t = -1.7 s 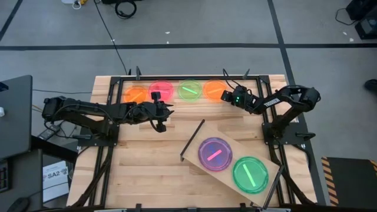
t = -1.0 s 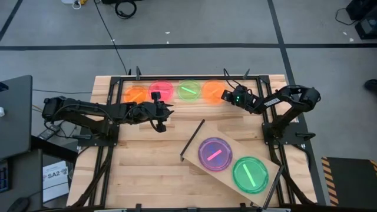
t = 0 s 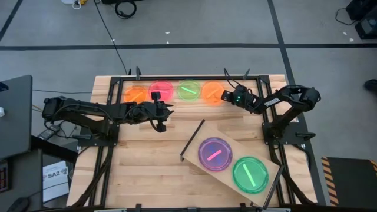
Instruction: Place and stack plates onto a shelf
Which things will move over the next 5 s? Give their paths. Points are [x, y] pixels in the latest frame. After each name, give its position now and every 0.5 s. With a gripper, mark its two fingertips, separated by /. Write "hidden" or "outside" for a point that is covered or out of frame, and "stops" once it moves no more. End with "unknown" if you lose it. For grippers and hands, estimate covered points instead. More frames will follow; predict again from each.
translucent orange plate: [213, 92] [211, 88] [211, 83] [212, 76] [209, 83] [212, 91] [217, 99] [221, 106] [221, 108] [217, 129] [214, 153]
robot's right gripper: [226, 95]/[226, 95] [223, 92]/[223, 92] [224, 84]/[224, 84] [226, 79]/[226, 79] [222, 84]/[222, 84] [221, 89]/[221, 89] [222, 99]/[222, 99] [229, 100]/[229, 100] [233, 95]/[233, 95] [228, 117]/[228, 117] [223, 137]/[223, 137]

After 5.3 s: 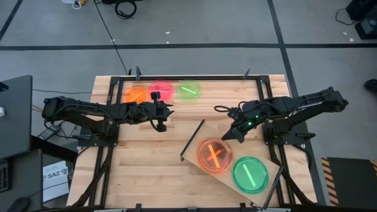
robot's left gripper: [174, 105]/[174, 110] [174, 105]/[174, 110] [174, 105]/[174, 110] [174, 105]/[174, 110] [174, 105]/[174, 110] [171, 100]/[172, 105] [156, 97]/[159, 101] [149, 95]/[151, 98] [142, 101]/[145, 104] [144, 101]/[147, 104] [141, 104]/[143, 107]

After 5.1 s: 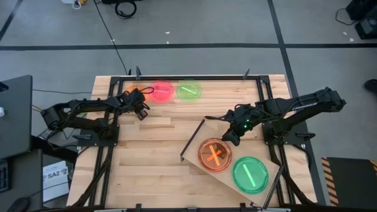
translucent orange plate: [136, 96] [136, 95] [135, 93] [135, 92] [135, 91] [135, 91] [142, 89] [153, 85] [167, 87] [171, 91] [177, 97]
robot's left gripper: [139, 103]/[142, 106] [139, 102]/[141, 105] [136, 101]/[139, 104] [135, 101]/[138, 103] [137, 102]/[137, 102] [137, 101]/[138, 101] [141, 100]/[141, 100] [152, 93]/[152, 93] [164, 99]/[164, 99] [166, 106]/[166, 106] [166, 109]/[166, 110]
robot's right gripper: [222, 141]/[223, 138] [222, 141]/[223, 138] [222, 141]/[223, 138] [222, 141]/[223, 138] [222, 141]/[223, 138] [222, 141]/[223, 138] [222, 141]/[223, 138] [222, 141]/[223, 138] [211, 125]/[212, 124] [206, 97]/[207, 98] [204, 93]/[206, 94]

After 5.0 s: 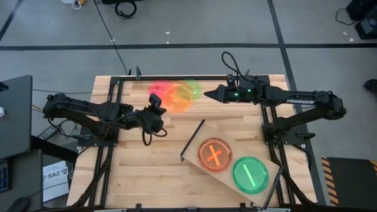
translucent orange plate: [177, 97] [178, 97] [179, 97] [180, 97] [180, 97] [187, 93] [193, 90] [211, 102] [227, 125] [237, 147] [247, 170]
robot's left gripper: [166, 109]/[166, 110] [168, 109]/[167, 109] [168, 109]/[167, 109] [168, 109]/[167, 109] [169, 108]/[168, 110] [173, 107]/[172, 112] [174, 114]/[173, 119] stops
robot's right gripper: [204, 93]/[206, 94] [193, 97]/[194, 98] [193, 98]/[194, 99] [193, 99]/[193, 99] [193, 99]/[193, 99] [193, 98]/[193, 98] [200, 90]/[200, 90] [225, 100]/[225, 100] [240, 121]/[240, 121] [247, 149]/[247, 148] [255, 163]/[255, 163]

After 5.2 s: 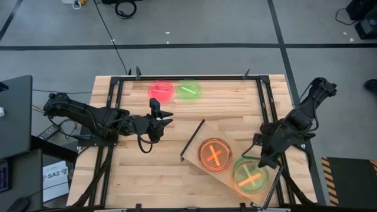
robot's left gripper: [173, 114]/[173, 119] [173, 114]/[173, 119] [173, 114]/[173, 119] [173, 114]/[173, 119] [173, 114]/[173, 119] [173, 114]/[173, 119] [173, 114]/[173, 119] [173, 108]/[173, 114] [170, 92]/[171, 98] [163, 84]/[164, 90] [159, 79]/[161, 84]
robot's right gripper: [259, 167]/[259, 167] [262, 167]/[263, 167] [264, 165]/[264, 165] [263, 165]/[263, 164] [261, 164]/[263, 161] [261, 164]/[264, 159] [261, 164]/[264, 159] [261, 165]/[263, 159] [256, 161]/[259, 156] [250, 154]/[253, 149] [243, 144]/[246, 139]

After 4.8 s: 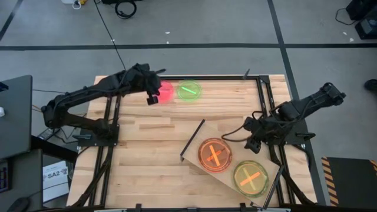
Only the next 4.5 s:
translucent pink plate: [161, 91] [161, 91] [161, 91] [161, 91] [161, 91] [161, 91] [161, 91] [161, 89] [162, 86] [167, 86]
robot's left gripper: [161, 80]/[162, 86] [158, 78]/[160, 83] [160, 83]/[161, 87] [164, 93]/[165, 97] [170, 95]/[171, 99] [170, 96]/[171, 100] [169, 95]/[170, 99] [169, 97]/[169, 98] [167, 96]/[167, 96] [172, 93]/[172, 93]
robot's right gripper: [245, 148]/[248, 143] [239, 137]/[242, 133] [234, 127]/[237, 122] [230, 122]/[233, 118] [228, 120]/[231, 116] stops

